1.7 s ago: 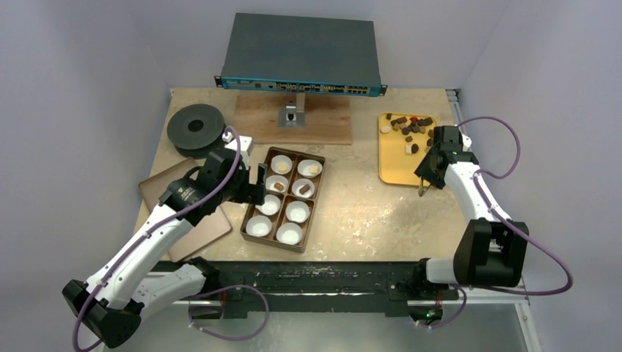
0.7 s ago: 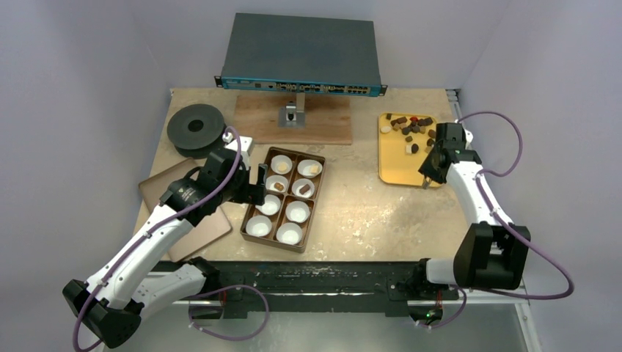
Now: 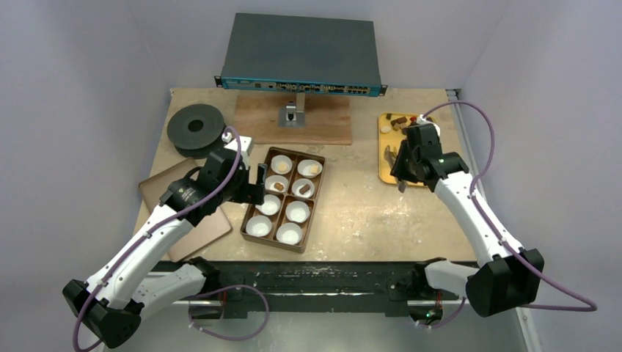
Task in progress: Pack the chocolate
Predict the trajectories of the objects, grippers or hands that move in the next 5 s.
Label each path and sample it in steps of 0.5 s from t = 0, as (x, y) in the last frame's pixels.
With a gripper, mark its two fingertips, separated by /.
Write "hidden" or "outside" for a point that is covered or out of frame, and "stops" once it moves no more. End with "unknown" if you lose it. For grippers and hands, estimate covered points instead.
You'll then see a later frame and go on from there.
metal tongs: (395, 167) (346, 174) (305, 195) (290, 207) (287, 209) (287, 207) (314, 187) (365, 166) (400, 160) (409, 159) (411, 159)
caramel-brown chocolate: (390, 151) (332, 156) (284, 179) (268, 194) (266, 201) (265, 207) stops
robot's left gripper: (234, 186)/(264, 191) (229, 184)/(259, 188) (218, 183)/(250, 185) (213, 182)/(245, 183) (212, 182)/(245, 183) (212, 182)/(244, 183) (213, 182)/(245, 183) (215, 182)/(247, 183) stops
robot's right gripper: (393, 171)/(400, 173) (349, 173)/(356, 174) (297, 202)/(303, 200) (291, 212)/(297, 209) (288, 214)/(296, 211) (285, 214)/(296, 210) (299, 194)/(311, 191) (364, 165)/(377, 167) (397, 163)/(409, 167) (404, 162)/(415, 166) (403, 162)/(413, 165)

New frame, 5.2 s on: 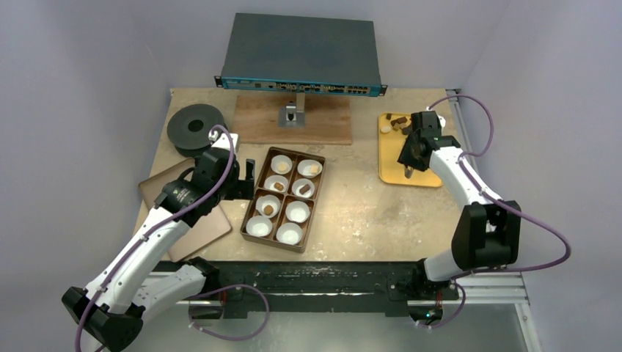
metal tongs: (410, 159) (408, 162) (411, 158) (395, 159) (361, 170) (315, 198) (283, 221) (281, 224) (282, 225) (283, 225) (322, 183)
cream-white chocolate: hidden hidden hidden (377, 144) (349, 153) (295, 185) (257, 210) (255, 215) (261, 226) stops
robot's right gripper: (404, 161)/(412, 165) (404, 163)/(410, 166) (407, 162)/(413, 165) (403, 162)/(408, 164) (359, 172)/(365, 172) (313, 198)/(319, 196) (284, 224)/(290, 222) (281, 227)/(287, 224) (282, 230)/(290, 226) (282, 230)/(292, 225) (310, 190)/(321, 188)

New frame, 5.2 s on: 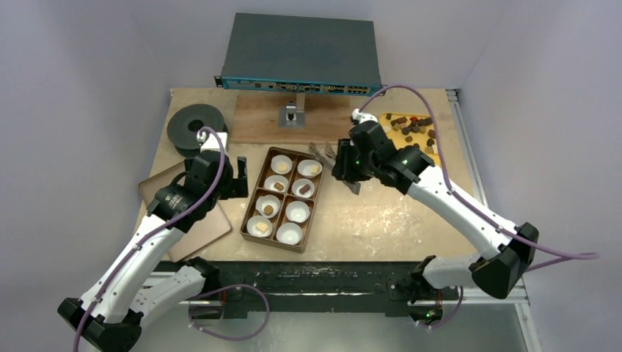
metal tongs: (336, 168) (372, 163) (407, 157) (417, 157) (415, 157) (411, 157) (388, 163) (352, 176) (335, 195) (318, 213) (317, 214)
dark oval chocolate: (415, 148) hidden hidden hidden hidden hidden (380, 148) (337, 160) (315, 181) (296, 201) (297, 214)
robot's right gripper: (333, 172)/(345, 172) (384, 155)/(396, 158) (404, 160)/(415, 165) (409, 158)/(419, 163) (410, 158)/(416, 161) (411, 153)/(417, 156) (384, 165)/(390, 166) (350, 180)/(356, 180) (323, 207)/(329, 205) (318, 218)/(325, 216) (317, 219)/(328, 216)

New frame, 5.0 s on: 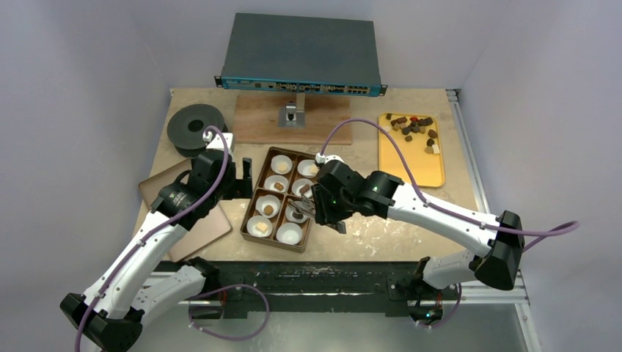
metal tongs: (317, 215) (325, 195) (358, 173) (380, 154) (395, 143) (407, 139) (412, 138) (410, 144) (406, 151) (397, 151) (372, 162)
small brown chocolate: (408, 139) (408, 139) hidden hidden hidden hidden hidden hidden hidden (390, 139) (359, 147)
robot's right gripper: (317, 219)/(327, 216) (324, 196)/(336, 194) (356, 173)/(369, 175) (377, 155)/(389, 159) (394, 143)/(405, 148) (403, 140)/(414, 146) (405, 144)/(414, 149) (406, 146)/(412, 149) (406, 152)/(411, 155) (396, 152)/(402, 154) (372, 163)/(378, 165)

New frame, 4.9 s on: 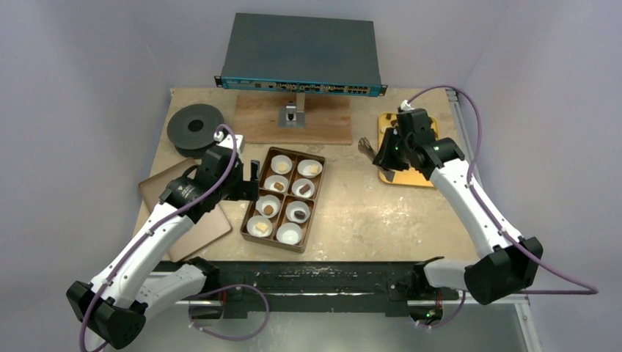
metal tongs: (375, 159) (348, 186) (325, 214) (317, 228) (315, 230) (326, 214) (355, 184) (354, 187) (353, 189) stops
small brown chocolate: (363, 144) (328, 172) (298, 205) (289, 220) (287, 229) (290, 234) stops
robot's left gripper: (227, 186)/(257, 188) (227, 187)/(257, 188) (226, 187)/(257, 188) (226, 187)/(257, 188) (226, 187)/(256, 188) (225, 186)/(256, 188) (220, 187)/(251, 187) (211, 190)/(242, 185) (204, 194)/(228, 184) (211, 194)/(221, 188) (213, 197)/(218, 194)
robot's right gripper: (376, 161)/(381, 162) (347, 185)/(352, 185) (326, 216)/(331, 214) (317, 233)/(322, 230) (315, 234)/(323, 230) (325, 213)/(335, 210) (355, 185)/(365, 186) (350, 190)/(361, 192) (340, 197)/(363, 200) (339, 186)/(365, 189) (342, 183)/(368, 186)

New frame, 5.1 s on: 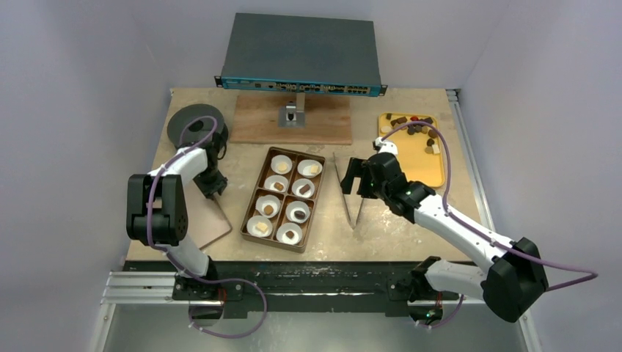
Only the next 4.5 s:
flat brown box lid: (185, 210) (185, 211) (184, 215) (186, 211) (196, 203) (214, 194) (230, 198) (236, 200) (241, 206) (234, 190)
robot's left gripper: (213, 198)/(218, 195) (218, 208)/(221, 206) (219, 210)/(219, 210) (207, 197)/(207, 197) (201, 174)/(201, 174) (214, 169)/(214, 169) (236, 182)/(236, 182) (254, 198)/(254, 198) (258, 208)/(259, 207) (244, 195)/(265, 196)
robot's right gripper: (342, 183)/(368, 186) (342, 183)/(368, 186) (344, 186)/(369, 188) (329, 180)/(351, 180) (310, 160)/(328, 160) (287, 158)/(302, 160) (259, 171)/(276, 178) (258, 178)/(274, 189) (261, 185)/(262, 186) (246, 169)/(248, 170)

